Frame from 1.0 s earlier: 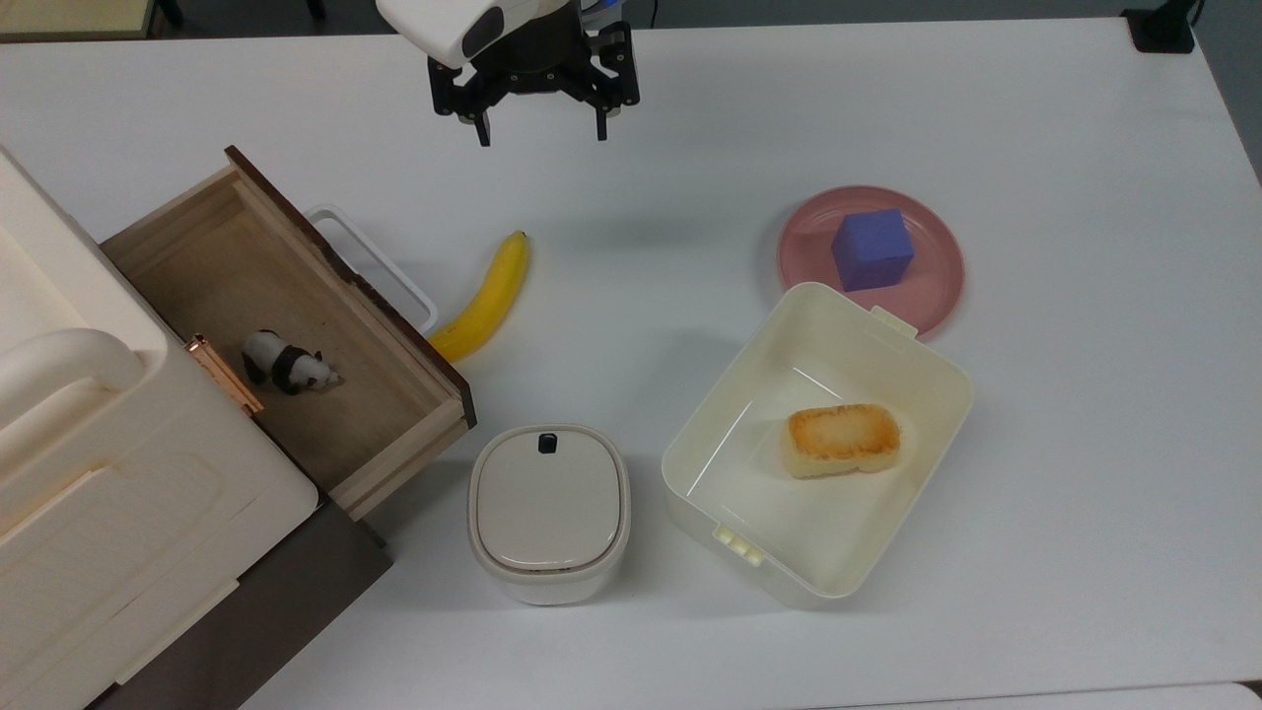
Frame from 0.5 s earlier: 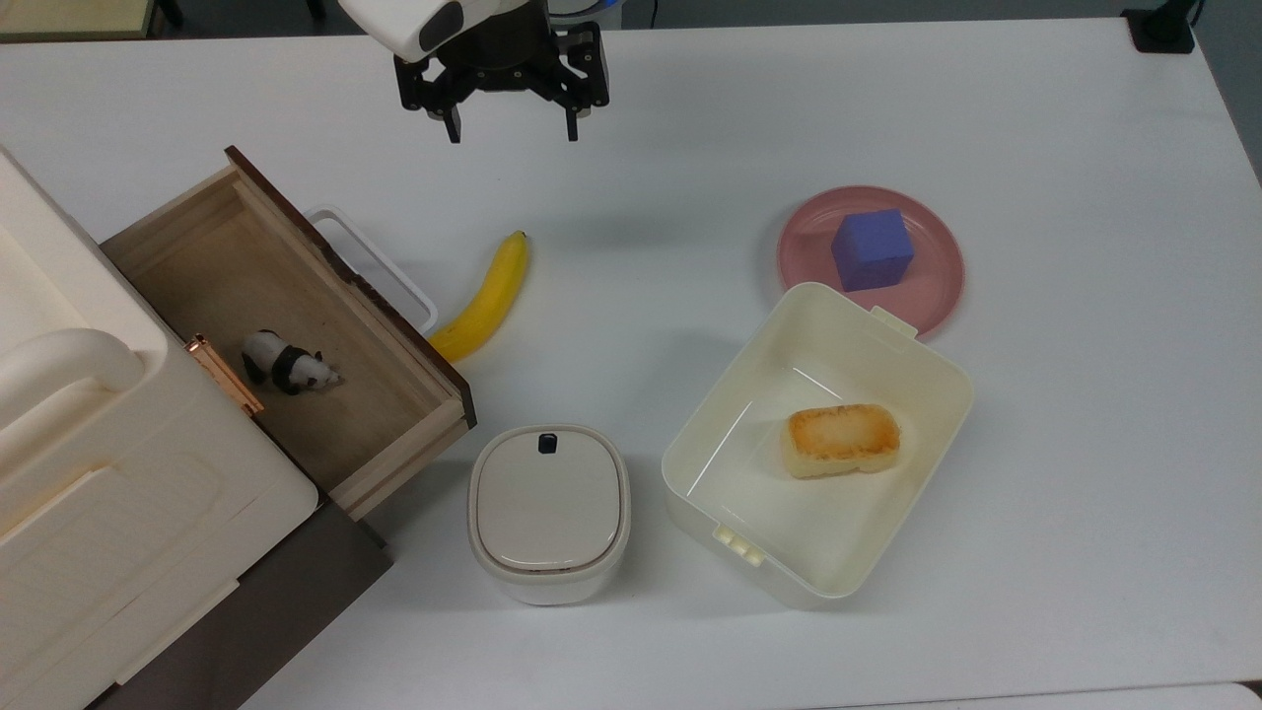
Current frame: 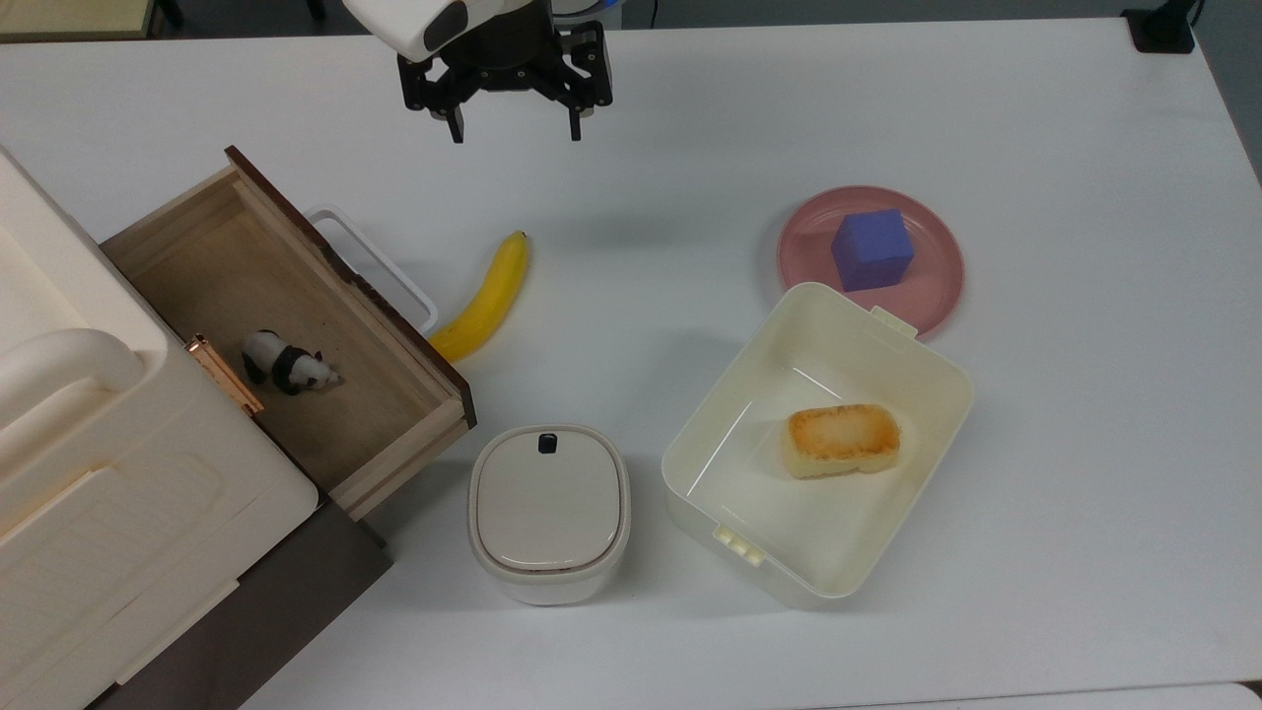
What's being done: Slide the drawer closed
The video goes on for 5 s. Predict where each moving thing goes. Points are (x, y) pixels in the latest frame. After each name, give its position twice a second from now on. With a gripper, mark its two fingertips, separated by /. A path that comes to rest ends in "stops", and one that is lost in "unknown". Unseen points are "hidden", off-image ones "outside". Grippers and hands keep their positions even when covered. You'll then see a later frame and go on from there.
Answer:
wooden drawer with white handle: (282, 343) (282, 343) (282, 343) (282, 343) (282, 343) (282, 343) (282, 343) (277, 346) (241, 367) (158, 426) (144, 440)
toy panda: (288, 363) (288, 363) (288, 363) (288, 363) (288, 363) (288, 363) (288, 363) (283, 365) (262, 377) hidden hidden
gripper: (466, 137)/(573, 133) (465, 135)/(573, 131) (468, 136)/(570, 132) (495, 142)/(533, 142) (513, 138)/(535, 147) (516, 174)/(517, 174) (495, 225)/(495, 225) (453, 284)/(453, 284) (390, 316)/(391, 317) (285, 364)/(286, 364) (268, 366)/(268, 366)

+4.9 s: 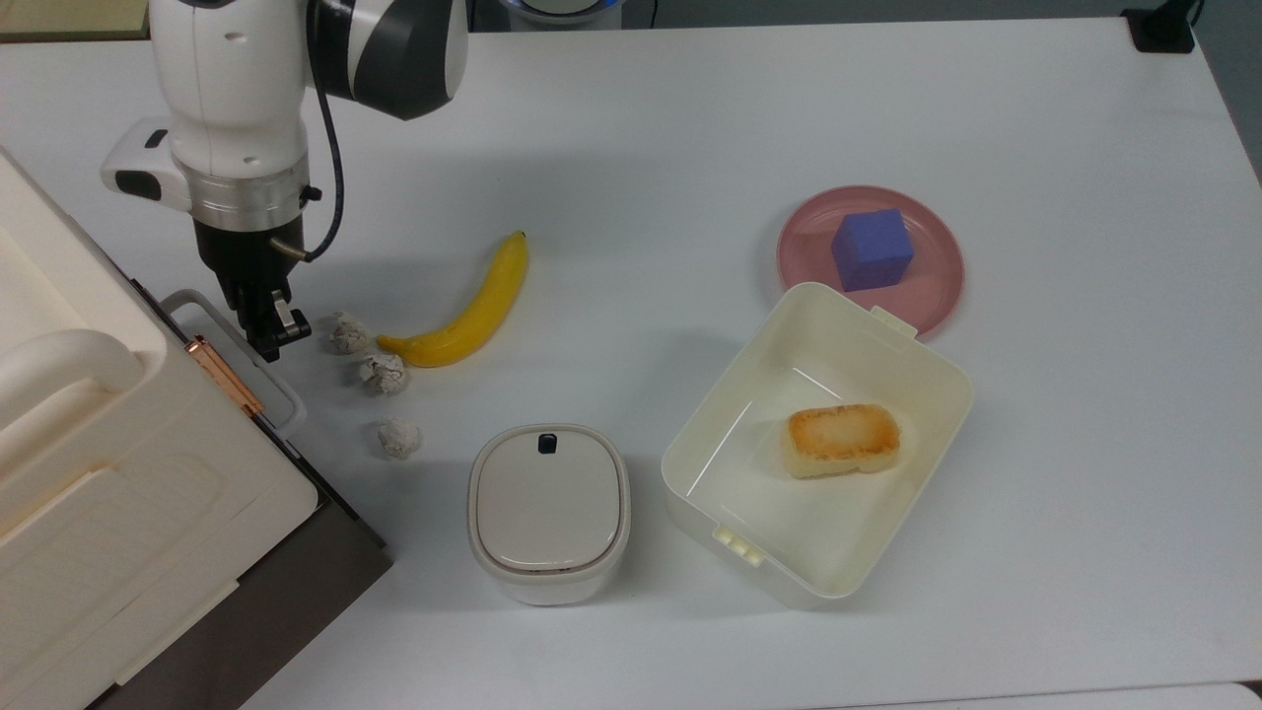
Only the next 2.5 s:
gripper: (268, 366)/(269, 366) (372, 332)/(373, 332) (472, 199)/(479, 199) (409, 161)/(503, 154) (390, 135)/(501, 127) (373, 106)/(483, 102)

